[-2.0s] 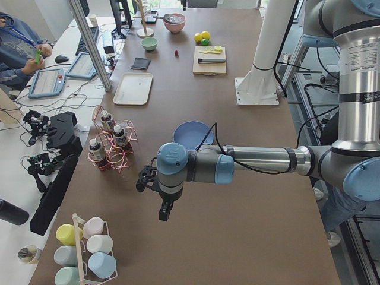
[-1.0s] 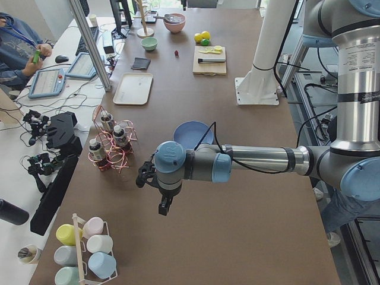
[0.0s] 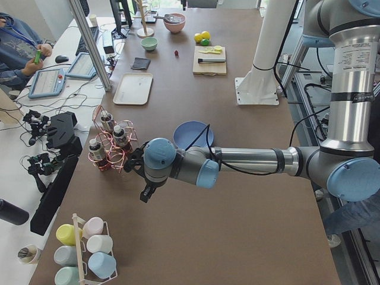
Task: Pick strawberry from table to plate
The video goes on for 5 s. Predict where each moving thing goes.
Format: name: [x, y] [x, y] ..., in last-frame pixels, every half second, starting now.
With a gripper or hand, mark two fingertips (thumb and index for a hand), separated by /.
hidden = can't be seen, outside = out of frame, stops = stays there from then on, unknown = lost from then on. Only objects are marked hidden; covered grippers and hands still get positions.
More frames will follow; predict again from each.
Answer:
blue plate: [194, 135] [194, 135] [194, 135] [194, 135] [194, 135] [193, 135] [192, 131] [189, 122] [184, 106] [178, 91] [177, 88]
robot's left gripper: [148, 196]/[160, 177] [143, 178]/[157, 161] [151, 166]/[161, 149] [166, 160]/[173, 145] [179, 158]/[184, 143] [183, 157]/[187, 145] [185, 150]/[186, 149] [179, 135]/[179, 134] [174, 106]/[174, 106] [172, 99]/[173, 99] [173, 101]/[175, 97]
robot's right gripper: [182, 11]/[180, 5] [177, 11]/[176, 5] [175, 12]/[173, 6] [176, 15]/[174, 8] [176, 18]/[175, 11] stops

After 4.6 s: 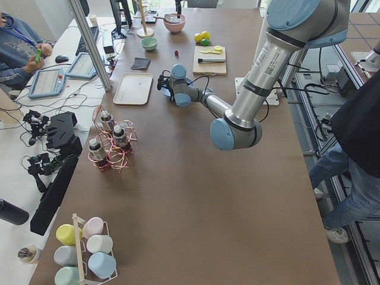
robot's left gripper: [172, 99]/[172, 99] [173, 101]/[175, 96] [165, 115]/[170, 103] [152, 144]/[161, 131] [151, 169]/[161, 153] [151, 171]/[162, 155] [151, 171]/[161, 154] [151, 171]/[161, 154] [151, 171]/[161, 154] [151, 172]/[161, 155] [153, 176]/[163, 159]
robot's right gripper: [177, 19]/[175, 12] [176, 19]/[175, 13] [174, 27]/[173, 21] [174, 37]/[174, 30] [171, 45]/[171, 38] [171, 51]/[172, 46] [173, 54]/[173, 50] [174, 56]/[174, 52] [174, 56]/[174, 54] [171, 57]/[172, 56] [171, 67]/[172, 65]

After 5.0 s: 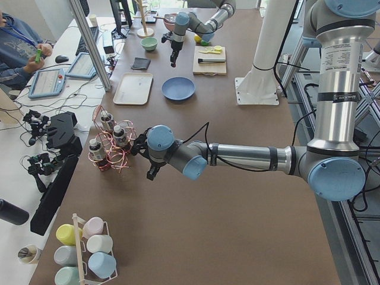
human hand on the left: [36, 56]/[42, 58] [36, 56]/[42, 58] [36, 56]/[42, 58] [36, 56]/[42, 58] [36, 56]/[42, 58] [29, 45]/[32, 45] [12, 19]/[10, 15] [7, 11]/[4, 5] [7, 11]/[4, 5] [6, 14]/[3, 8] [6, 18]/[2, 12]
robot's left gripper: [153, 176]/[163, 159] [156, 179]/[165, 161] [161, 183]/[170, 166] [162, 184]/[171, 166] [162, 184]/[170, 166] [161, 184]/[169, 166] [164, 196]/[171, 176] [166, 206]/[173, 186] [164, 217]/[172, 197] [174, 207]/[180, 186] [176, 203]/[181, 182]
robot's right gripper: [171, 67]/[172, 65] [175, 80]/[176, 78] [177, 88]/[179, 85] [178, 89]/[179, 86] [176, 89]/[179, 84] [172, 86]/[176, 78] [164, 76]/[169, 69] [162, 58]/[165, 51] [161, 35]/[161, 27] [167, 18]/[167, 11] [177, 13]/[178, 6]

